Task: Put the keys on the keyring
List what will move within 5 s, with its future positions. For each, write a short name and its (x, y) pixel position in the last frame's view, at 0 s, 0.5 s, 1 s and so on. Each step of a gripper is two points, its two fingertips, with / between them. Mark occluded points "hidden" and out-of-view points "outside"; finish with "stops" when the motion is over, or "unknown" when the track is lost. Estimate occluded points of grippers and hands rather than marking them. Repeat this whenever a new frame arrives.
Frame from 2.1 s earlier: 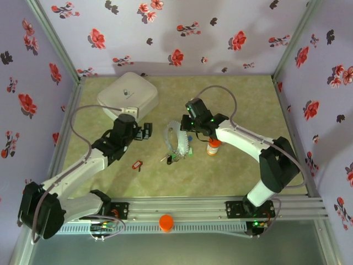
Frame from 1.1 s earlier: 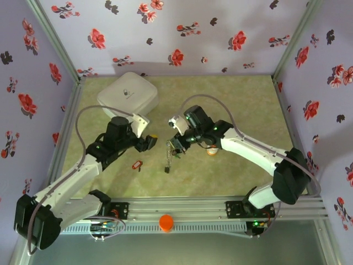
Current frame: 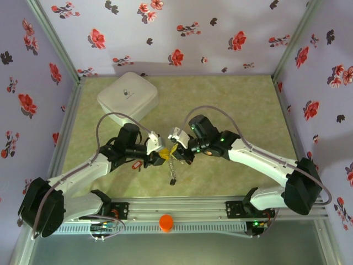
robot's right gripper: (171, 154)/(171, 154) (171, 156)/(171, 156) (170, 155)/(172, 150) (177, 157)/(179, 152) (173, 153)/(174, 152) (173, 153)/(173, 153) (173, 157)/(173, 157) (173, 157)/(173, 157) (173, 157)/(173, 157) (178, 157)/(179, 152) (173, 158)/(173, 154)

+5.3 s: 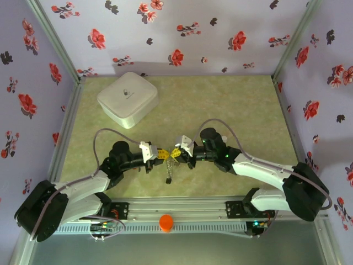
large metal keyring with tagged keys: (170, 164) (170, 164) (170, 163) (169, 160) (169, 156) (159, 145) (141, 133) (130, 129) (125, 129) stops
robot's left gripper: (169, 155)/(169, 155) (168, 155)/(169, 158) (168, 156)/(169, 159) (169, 158)/(169, 158) (166, 151)/(166, 151) (154, 135)/(154, 135) (131, 122)/(131, 122) (117, 123)/(117, 123) (114, 123)/(114, 123) stops
robot's right gripper: (172, 155)/(172, 155) (171, 156)/(171, 155) (171, 157)/(171, 157) (171, 158)/(171, 158) (179, 147)/(183, 139) (180, 146)/(184, 141) (162, 171)/(165, 164) (143, 166)/(147, 161) (138, 158)/(142, 154) (136, 160)/(139, 158) (138, 161)/(138, 161)

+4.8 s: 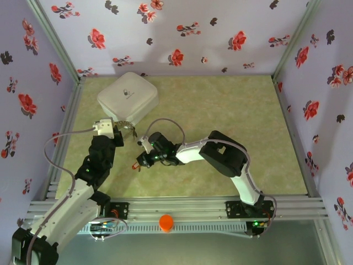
large metal keyring with tagged keys: (125, 128) (125, 128) (138, 132) (151, 141) (160, 148) (167, 153) (170, 157) stops
key with red tag: (137, 165) (138, 168) (157, 162) (172, 156) (177, 152) (178, 152) (174, 155) hidden hidden hidden hidden
robot's left gripper: (112, 123)/(112, 123) (113, 123)/(113, 123) (126, 123)/(126, 123) (146, 132)/(146, 132) (159, 142)/(159, 142) (166, 146)/(166, 146) (169, 149)/(169, 149) stops
robot's right gripper: (137, 161)/(139, 159) (140, 162)/(140, 162) (154, 160)/(154, 160) (175, 151)/(175, 150) (184, 145)/(184, 145) (178, 143)/(178, 143) (174, 147)/(174, 147) stops

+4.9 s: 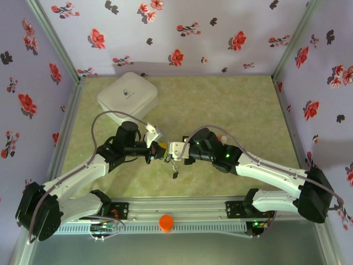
robot's right gripper: (173, 148)/(173, 147) (173, 149)/(173, 149) (172, 152)/(172, 152) (172, 154)/(172, 150) (175, 150)/(176, 147) (174, 155)/(175, 149) (174, 152)/(174, 151) (173, 155)/(173, 155) (180, 154)/(180, 150) (174, 154)/(175, 151) (172, 154)/(173, 152)

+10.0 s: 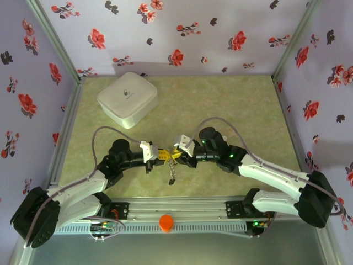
robot's right gripper: (173, 156)/(174, 153) (174, 155)/(174, 155) (174, 157)/(174, 156) (178, 155)/(179, 150) (175, 154)/(176, 151) (175, 154)/(175, 154) (174, 157)/(174, 156) (174, 156)/(174, 156) (179, 156)/(181, 150) (178, 156)/(179, 151) (178, 156)/(178, 154)

